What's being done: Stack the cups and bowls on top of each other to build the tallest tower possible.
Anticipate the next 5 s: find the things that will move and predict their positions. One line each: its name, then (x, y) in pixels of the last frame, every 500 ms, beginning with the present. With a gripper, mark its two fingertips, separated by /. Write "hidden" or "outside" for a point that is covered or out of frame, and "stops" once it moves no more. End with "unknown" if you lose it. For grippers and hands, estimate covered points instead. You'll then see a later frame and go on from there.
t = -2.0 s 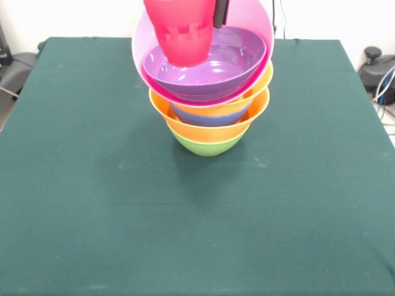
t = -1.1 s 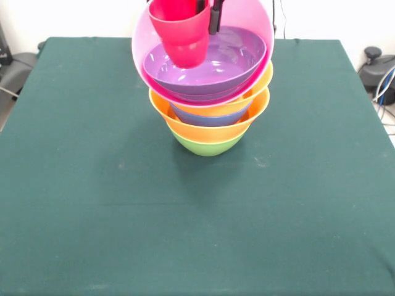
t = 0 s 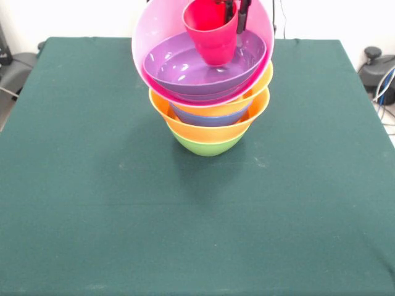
pink-red cup: (212, 31) (214, 42) (210, 46) (208, 47) (209, 47) (206, 47) stops
gripper: (238, 32)/(238, 32) (241, 39)/(241, 39) (254, 34)/(227, 40) (258, 33)/(230, 39) (265, 21)/(238, 27) outside outside (105, 7)/(72, 20) (42, 33)/(12, 49) (26, 37)/outside (51, 32)/(29, 46)

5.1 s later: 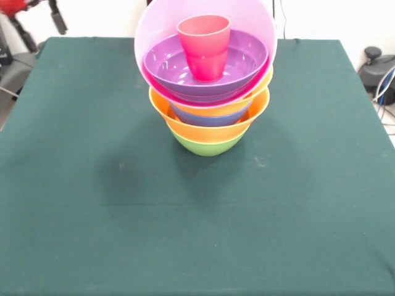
gripper: (66, 32)/(45, 46) (108, 33)/(91, 47) (110, 26)/(94, 39) (105, 22)/(90, 33) (123, 36)/(110, 46) (135, 34)/(122, 44) (141, 25)/(130, 35) (150, 24)/(140, 35) (156, 28)/(146, 38) (160, 29)/(150, 40) (165, 33)/(156, 44)

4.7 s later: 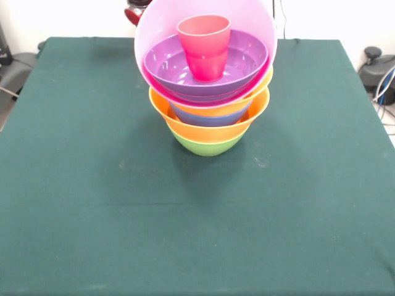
gripper: (162, 31)/(152, 41) (166, 34)/(156, 44) (173, 37)/(163, 47) (190, 39)/(179, 48) (200, 40)/(190, 50) (211, 46)/(201, 55) (228, 48)/(219, 57) (248, 50)/(238, 59) (265, 50)/(255, 59) (279, 48)/(268, 58) (294, 47)/(284, 56)

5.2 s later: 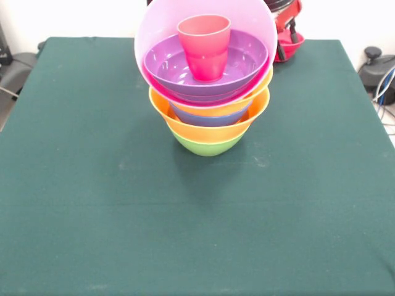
small pink-red bowl: (281, 45) (287, 45) (293, 45) (301, 44) (312, 48) (306, 50) (325, 48) (351, 46) (365, 43) (370, 33) (394, 0)
gripper: (298, 45)/(288, 55) (303, 44)/(293, 54) (309, 48)/(299, 57) (299, 63)/(298, 64) (299, 62)/(298, 63) (302, 60)/(302, 60) (325, 54)/(325, 54) (353, 49)/(353, 49) (370, 42)/(370, 42) (369, 15)/(369, 15) outside

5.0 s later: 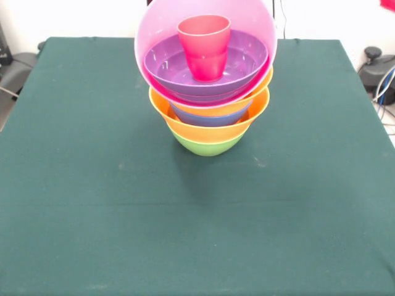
small pink-red bowl: (394, 0) (394, 0) (339, 15) (321, 11) (320, 2) (294, 0) (266, 1) (252, 0) (238, 0) (224, 2) (218, 4)
gripper: outside outside outside (292, 4)/(292, 4) outside outside outside outside outside outside outside

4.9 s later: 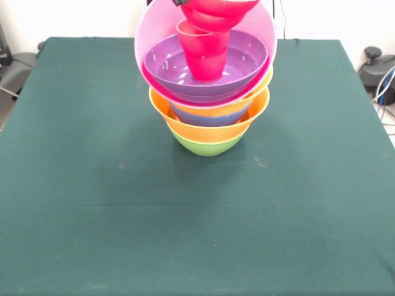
small pink-red bowl: (218, 4) (216, 4) (202, 4) (194, 5) (195, 1) (200, 0) (209, 0) (215, 0) (215, 0) (214, 1) (220, 1)

